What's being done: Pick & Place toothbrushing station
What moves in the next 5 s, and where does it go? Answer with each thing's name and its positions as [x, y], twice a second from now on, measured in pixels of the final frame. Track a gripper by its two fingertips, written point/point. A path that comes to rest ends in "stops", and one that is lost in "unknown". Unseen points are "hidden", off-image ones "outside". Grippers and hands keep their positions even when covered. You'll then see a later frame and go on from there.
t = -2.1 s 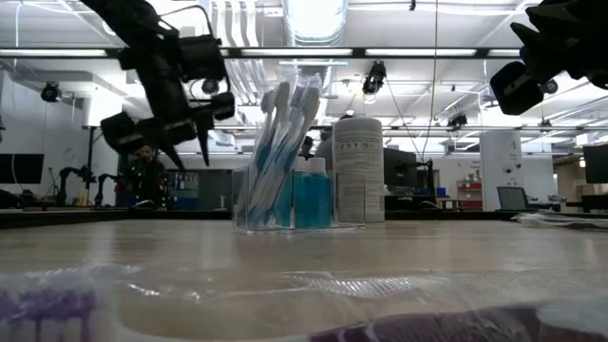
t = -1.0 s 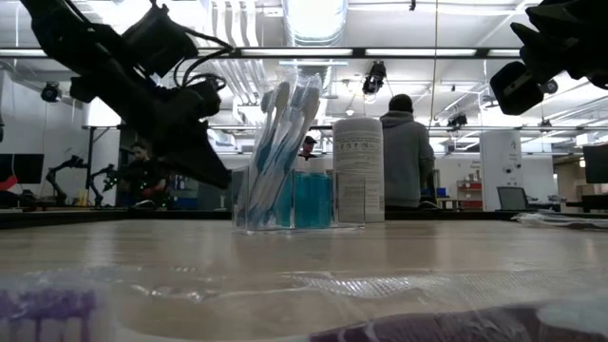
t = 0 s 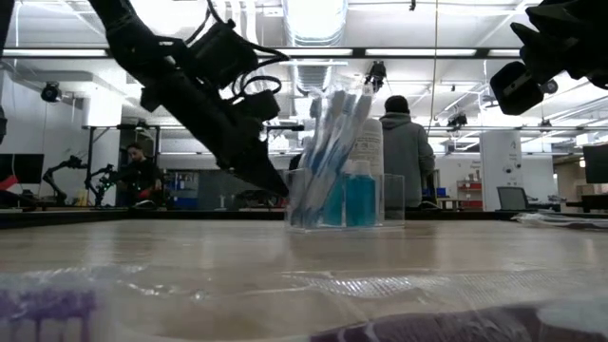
clear toiletry organizer: [345, 200] [365, 200] [375, 199] stops
robot's left gripper: [278, 190]/[282, 189] [303, 180]/[307, 181] [304, 171]/[310, 170] [261, 92]/[265, 87] [248, 93]/[250, 85] [244, 84]/[242, 72] [263, 93]/[260, 77] [301, 107]/[300, 94] [206, 101]/[161, 70] [135, 123]/[22, 54] [103, 198]/outside

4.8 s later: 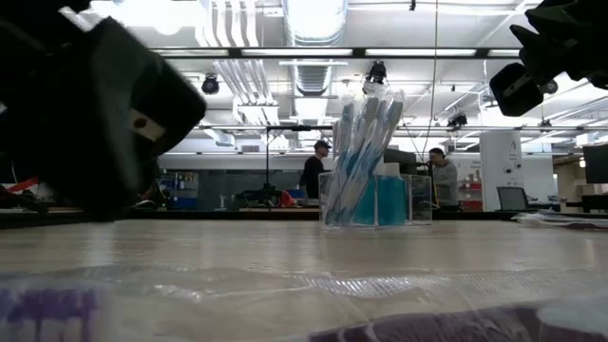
wrapped purple toothbrush: [313, 315] [325, 317] [404, 303] [451, 259] [472, 206] [469, 187] [457, 213] [452, 230] stops
robot's left gripper: [134, 147]/outside [111, 232]/outside [217, 255]/[184, 237] [304, 238]/[306, 230] [386, 187]/[393, 179] [392, 182]/[398, 176] [388, 186]/[397, 178] [386, 132]/[396, 119] outside outside outside

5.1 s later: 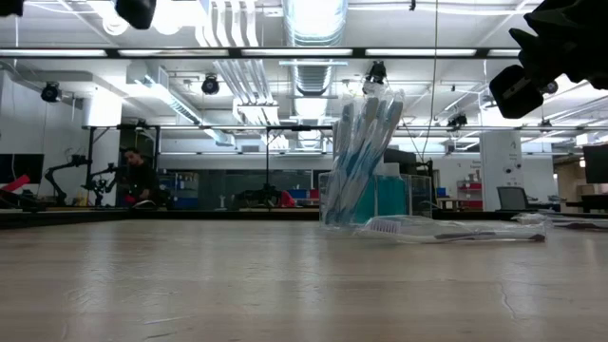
robot's left gripper: outside outside [135, 40]/[116, 20] [139, 86]/[121, 68] stops
robot's right gripper: [526, 20]/[515, 31] [526, 20]/[515, 31] [526, 20]/[514, 31] [526, 20]/[515, 31] [526, 20]/[515, 31] [526, 20]/[515, 31] [526, 18]/[515, 29] [468, 43]/[464, 51] [486, 106]/[492, 108] [468, 121]/[474, 122] [526, 144]/[535, 143]

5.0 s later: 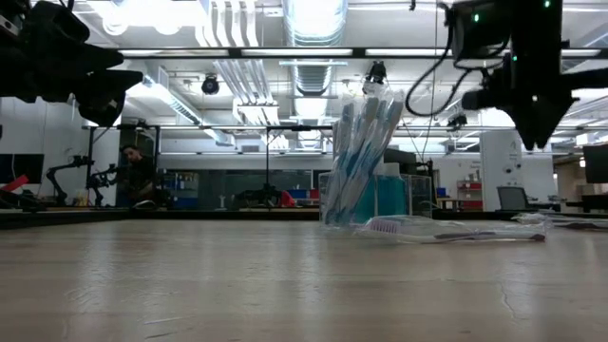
wrapped toothbrush with dark grip: [564, 221] [564, 221] [564, 221] [564, 221] [564, 221] [564, 221] [560, 222] [561, 221] [561, 219] [521, 177] [478, 153]
robot's right gripper: [526, 144]/[535, 143] [540, 179]/[548, 177] [534, 198]/[548, 195] [529, 201]/[549, 196] [525, 220]/[543, 217] [520, 212]/[536, 209] [532, 220]/[546, 217] [522, 223]/[529, 222] [525, 222]/[525, 222] [490, 178]/[490, 178] [439, 99]/[439, 99]

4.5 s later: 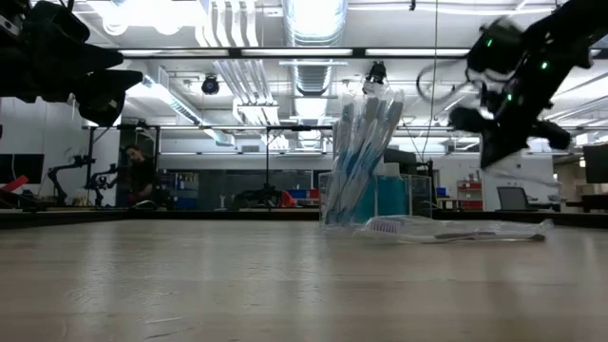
wrapped toothbrush with dark grip: [521, 177] [478, 153] [435, 129] [414, 134] [409, 157] [404, 176] [401, 182] stops
robot's right gripper: [490, 178]/[490, 178] [439, 99]/[439, 99] [408, 74]/[408, 74] [391, 84]/[391, 84] [379, 114]/[379, 114] [379, 132]/[379, 132] [378, 131]/[379, 134] [380, 112]/[382, 119] [396, 82]/[397, 91] [417, 54]/[415, 65] [454, 24]/[444, 37]

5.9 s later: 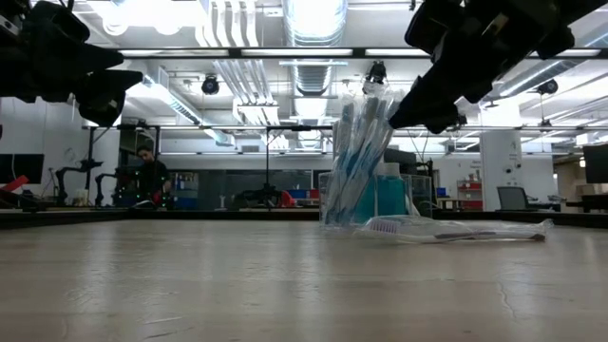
wrapped purple toothbrush: [452, 230] [452, 230] [452, 230] [452, 228] [452, 224] [443, 176] [429, 76] [434, 46] [422, 79] [409, 112] [399, 139]
robot's right gripper: [402, 107]/[393, 122] [413, 164]/[398, 174] [401, 201]/[387, 206] [401, 212]/[390, 217] [398, 217]/[397, 217] [386, 171]/[386, 171] [386, 37]/[386, 37] outside [405, 50]/[405, 50] [381, 78]/[381, 78] [383, 100]/[383, 100]

